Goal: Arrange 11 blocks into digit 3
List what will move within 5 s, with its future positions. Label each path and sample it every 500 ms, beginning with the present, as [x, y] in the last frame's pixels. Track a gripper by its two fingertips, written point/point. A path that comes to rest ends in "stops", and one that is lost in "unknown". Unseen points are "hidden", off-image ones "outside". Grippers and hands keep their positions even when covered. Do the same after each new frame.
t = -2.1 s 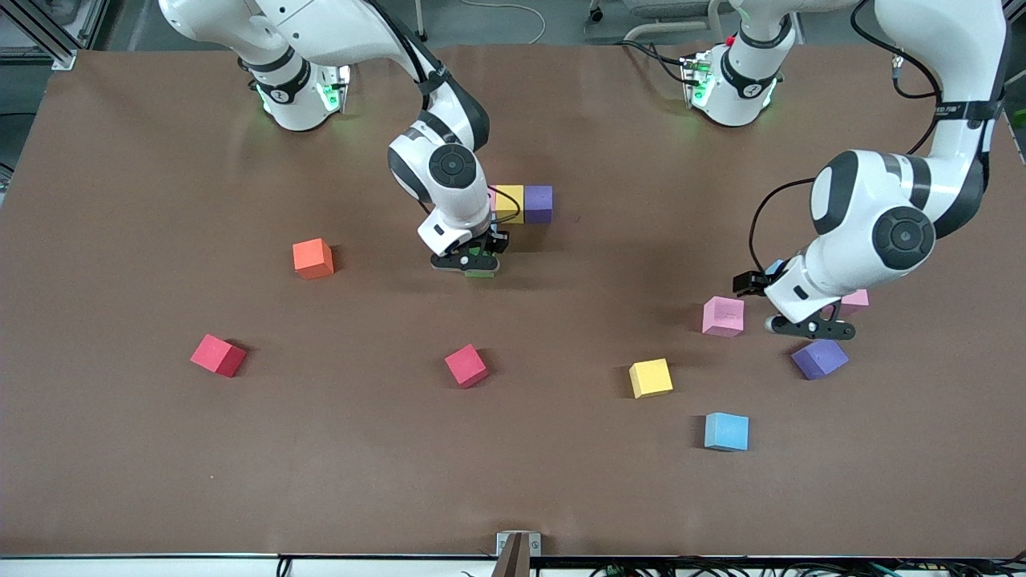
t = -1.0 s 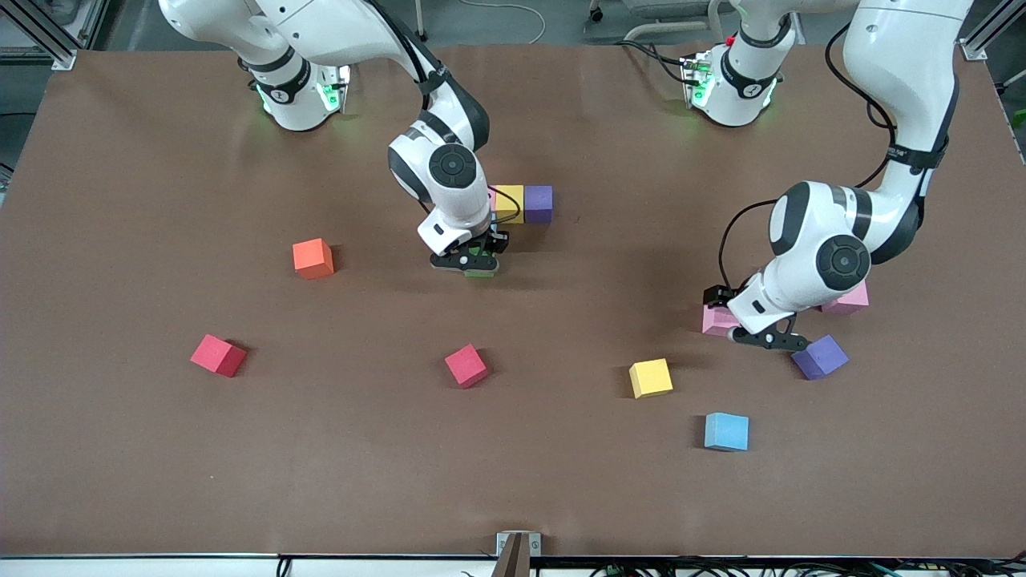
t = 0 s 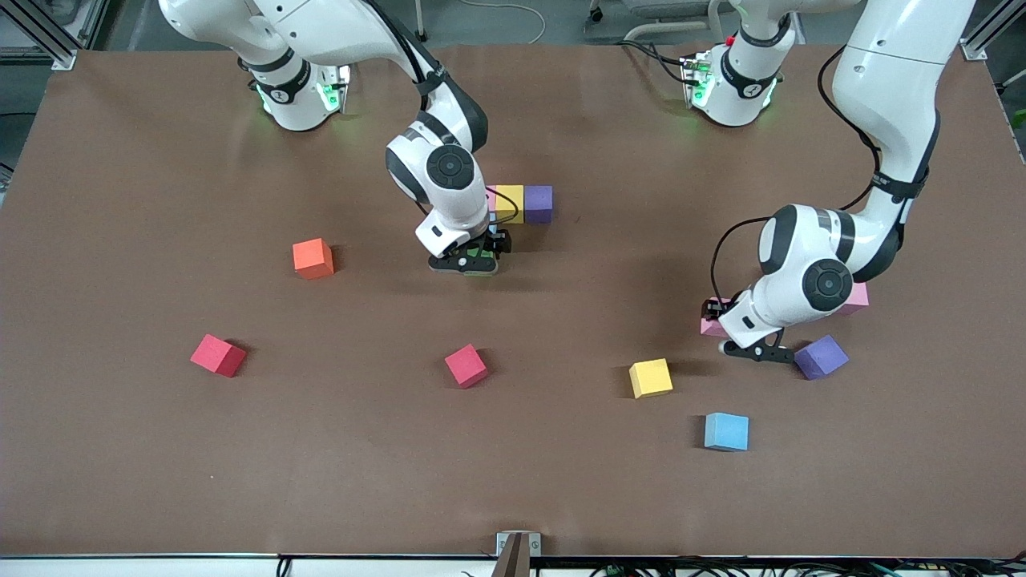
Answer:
orange block: [313, 258] [313, 258] [313, 258] [313, 258] [313, 259] [314, 260] [317, 262] [330, 270] [386, 286] [436, 297] [461, 294]
pink block: [721, 317] [735, 316] [733, 313] [708, 307] [678, 299] [649, 289] [623, 284] [603, 287] [603, 292] [610, 298] [611, 305]
robot's left gripper: [710, 318]/[735, 321] [725, 317]/[749, 319] [726, 316]/[752, 314] [701, 315]/[725, 307] [674, 310]/[696, 296] [646, 300]/[664, 281] [621, 296]/[635, 275] [604, 299]/[612, 275] [604, 304]/[609, 280] [610, 311]/[613, 286] [614, 321]/[617, 295]
robot's right gripper: [455, 253]/[495, 255] [436, 247]/[479, 251] [348, 258]/[392, 259] [280, 265]/[323, 262] [281, 261]/[321, 257] [286, 260]/[326, 255] [299, 260]/[324, 257] [310, 268]/[334, 264] [382, 278]/[408, 278] [415, 292]/[441, 293] [448, 291]/[473, 292]

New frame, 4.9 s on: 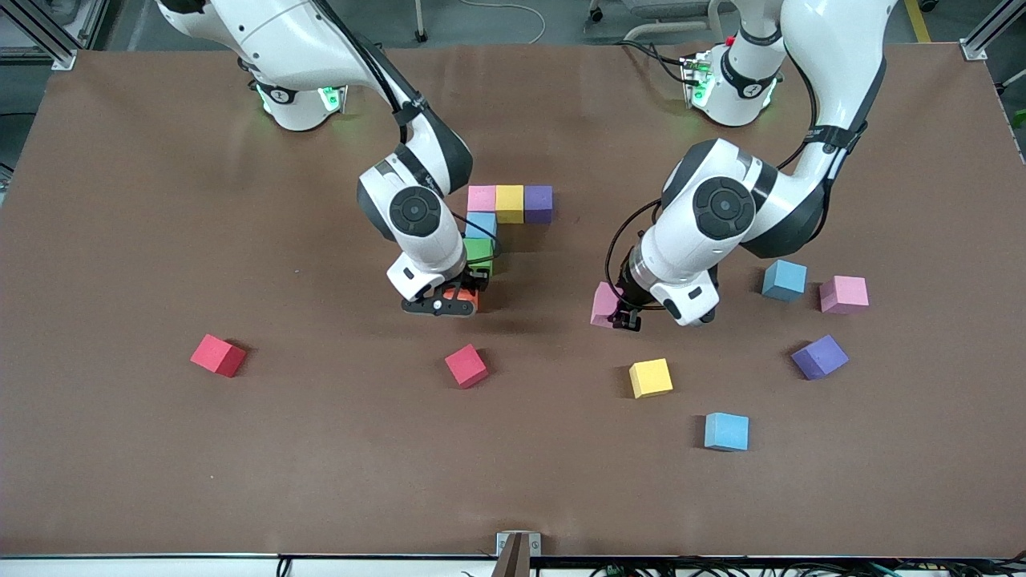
pink block: [611, 305] [611, 305] [612, 305] [612, 300] [612, 300] [611, 300] [608, 299] [599, 292] [586, 280] [566, 273] [535, 263]
robot's left gripper: [613, 320]/[616, 294] [614, 321]/[617, 295] [614, 320]/[618, 294] [616, 316]/[620, 290] [614, 315]/[618, 289] [614, 316]/[618, 290] [612, 315]/[616, 289] [600, 306]/[602, 280] [588, 294]/[588, 270] [568, 286]/[567, 263] [536, 274]/[535, 252]
robot's right gripper: [446, 290]/[471, 291] [456, 288]/[480, 290] [458, 288]/[482, 290] [459, 287]/[484, 289] [463, 284]/[487, 286] [462, 283]/[486, 286] [462, 283]/[486, 286] [462, 283]/[486, 286] [452, 281]/[493, 286] [454, 288]/[496, 293] [435, 309]/[477, 325]

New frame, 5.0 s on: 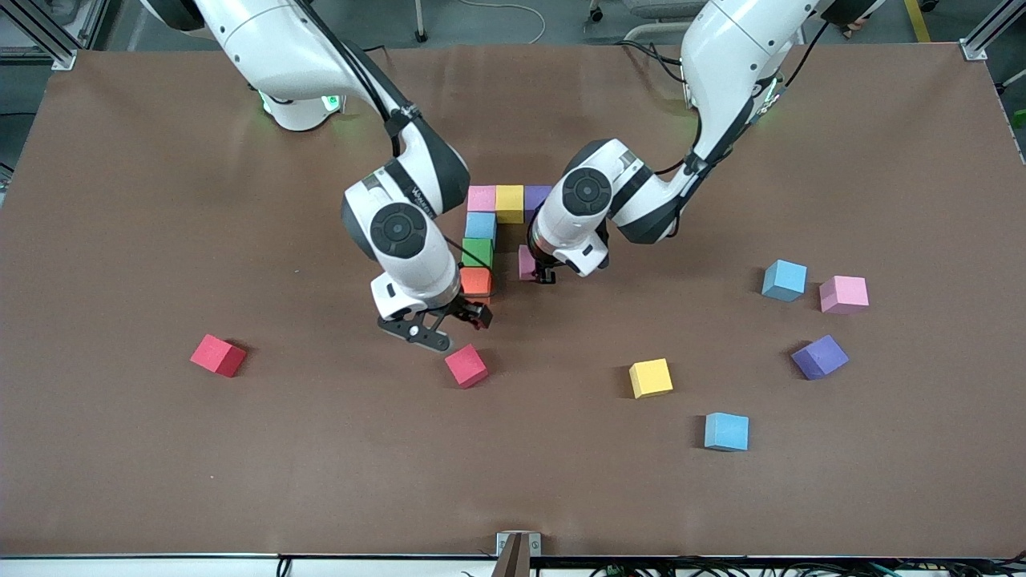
pink block: [535, 263] [522, 255] [517, 254] [512, 254] stops
red block: [467, 365] [467, 365] [467, 365] [467, 365] [467, 367] [469, 368] [471, 364] [468, 352] [469, 337] [468, 323] [467, 321]
robot's left gripper: [536, 274]/[535, 252] [524, 265]/[522, 243] [519, 263]/[518, 242] [511, 261]/[510, 240] [510, 266]/[510, 245] [510, 267]/[509, 246] [509, 268]/[509, 246] [514, 277]/[514, 239] [537, 279]/[542, 239] [609, 314]/[624, 271] [667, 333]/[696, 292]
robot's right gripper: [435, 309]/[477, 325] [444, 337]/[470, 373] [444, 346]/[466, 383] [449, 345]/[471, 381] [460, 352]/[474, 374] [463, 356]/[477, 372] [463, 353]/[483, 360] [458, 340]/[479, 344] [459, 326]/[480, 329] [457, 315]/[478, 318] [456, 314]/[477, 317]

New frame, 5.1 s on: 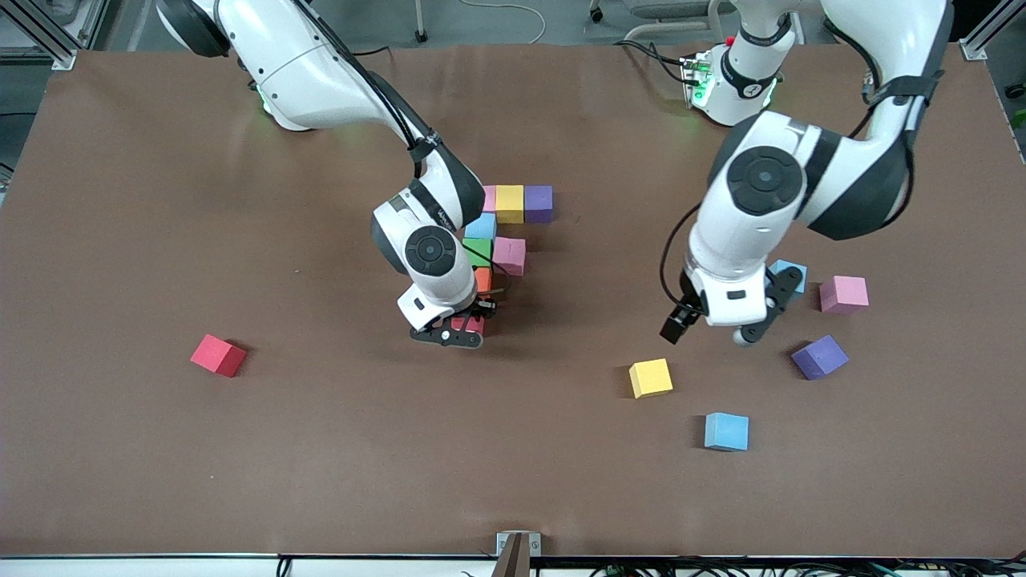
yellow block: [651, 378] [651, 378] [651, 378] [651, 378] [651, 378] [651, 378] [651, 378] [651, 378] [648, 378] [648, 367] [654, 340]
robot's left gripper: [674, 335]/[705, 296] [728, 345]/[771, 315] [759, 341]/[808, 320] [744, 341]/[793, 326] [710, 367]/[757, 355] [659, 383]/[704, 369] [647, 395]/[689, 379] [633, 398]/[673, 382] [633, 394]/[666, 380] [640, 384]/[661, 368] [652, 356]/[670, 335]

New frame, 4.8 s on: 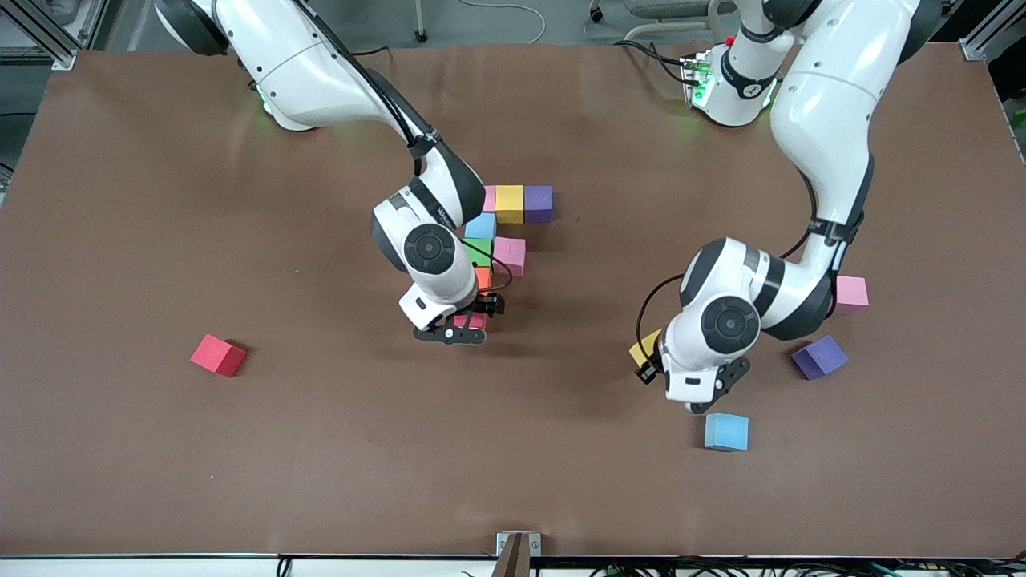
yellow block: [652, 353] [653, 323] [641, 301] [623, 279] [601, 263] [588, 254] [583, 251] [574, 250] [562, 260] [554, 265] [549, 266]
red block: [218, 356] [218, 356] [218, 356] [218, 356] [218, 356] [218, 356] [218, 356] [221, 356] [229, 359] [299, 343] [344, 332]
robot's left gripper: [647, 369]/[667, 350] [655, 340]/[670, 317] [642, 315]/[652, 290] [622, 295]/[627, 270] [607, 279]/[606, 254] [591, 267]/[588, 243] [591, 265]/[586, 241] [579, 263]/[574, 239] [567, 273]/[563, 250] [560, 279]/[555, 255] [556, 278]/[551, 255]
robot's right gripper: [447, 310]/[489, 313] [408, 318]/[452, 325] [291, 331]/[332, 351] [239, 324]/[276, 346] [211, 325]/[245, 347] [190, 333]/[226, 352] [193, 339]/[228, 356] [191, 348]/[226, 364] [208, 356]/[231, 365] [285, 338]/[304, 357] [331, 322]/[346, 347]

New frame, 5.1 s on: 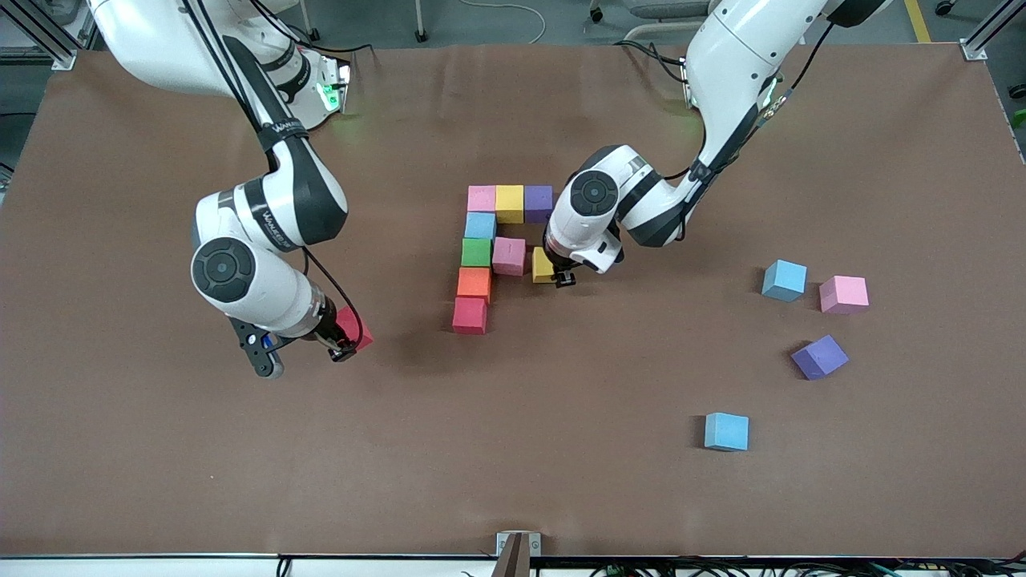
red block: [349, 330] [358, 328] [367, 326] [369, 324] [375, 322] [381, 322] [386, 321] [400, 319] [440, 315] [491, 317] [507, 322]
robot's left gripper: [555, 278]/[550, 255] [552, 282]/[547, 259] [548, 279]/[542, 256] [547, 278]/[542, 255] [547, 277]/[542, 255] [549, 279]/[542, 247] [553, 277]/[546, 239] [587, 304]/[586, 259] [638, 327]/[649, 279] [711, 322]/[742, 276] [752, 294]/[799, 258]
robot's right gripper: [334, 321]/[349, 346] [342, 319]/[356, 344] [351, 316]/[365, 341] [354, 315]/[368, 340] [361, 312]/[375, 338] [367, 312]/[380, 339] [373, 311]/[385, 337] [381, 308]/[393, 334] [428, 302]/[436, 330] [491, 306]/[493, 334] [505, 310]/[505, 337]

